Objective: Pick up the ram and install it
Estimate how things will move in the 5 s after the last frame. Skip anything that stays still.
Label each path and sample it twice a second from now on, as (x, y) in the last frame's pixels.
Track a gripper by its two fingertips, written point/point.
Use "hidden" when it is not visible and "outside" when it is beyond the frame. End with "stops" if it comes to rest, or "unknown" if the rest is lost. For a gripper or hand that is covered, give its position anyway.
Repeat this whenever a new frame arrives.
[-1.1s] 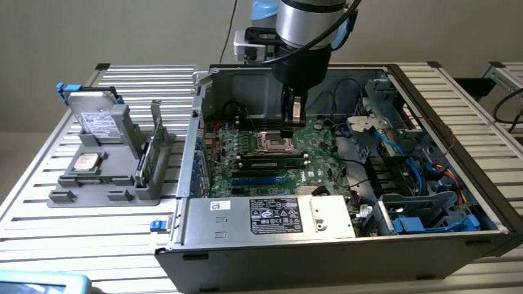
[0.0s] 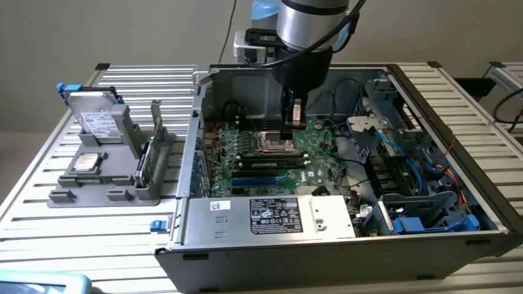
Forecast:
gripper: (285, 135)/(285, 135) (285, 135)/(285, 136) (286, 134)/(286, 135) (287, 128)/(287, 128) (288, 122)/(288, 122) (289, 119)/(288, 119) stops

